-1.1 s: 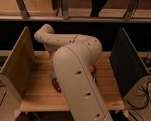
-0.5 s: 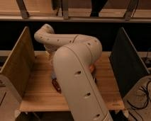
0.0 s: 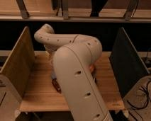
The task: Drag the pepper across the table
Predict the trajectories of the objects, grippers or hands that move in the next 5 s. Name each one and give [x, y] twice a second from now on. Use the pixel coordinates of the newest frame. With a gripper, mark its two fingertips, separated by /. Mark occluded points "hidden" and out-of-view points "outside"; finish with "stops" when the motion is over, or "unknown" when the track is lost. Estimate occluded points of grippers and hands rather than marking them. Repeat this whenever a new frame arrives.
robot's right gripper: [50, 60]/[60, 50] [50, 60]/[60, 50] [50, 60]/[60, 50] [51, 64]/[61, 53] [54, 73]/[67, 62] [52, 80]/[66, 70] [53, 86]/[67, 77] [54, 89]/[68, 82] [54, 89]/[68, 83] [50, 93]/[64, 86] [52, 93]/[62, 88]

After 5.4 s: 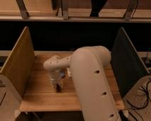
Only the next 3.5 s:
dark red pepper: [57, 86] [56, 88] [54, 87] [48, 86] [43, 85] [38, 86] [39, 85] [44, 85]
robot's right gripper: [55, 91]/[59, 89] [57, 90]/[58, 90] [55, 90]/[56, 90] [48, 90]/[49, 89] [41, 90]/[42, 90] [35, 93]/[38, 89] [37, 93]/[48, 83] [37, 92]/[51, 82]

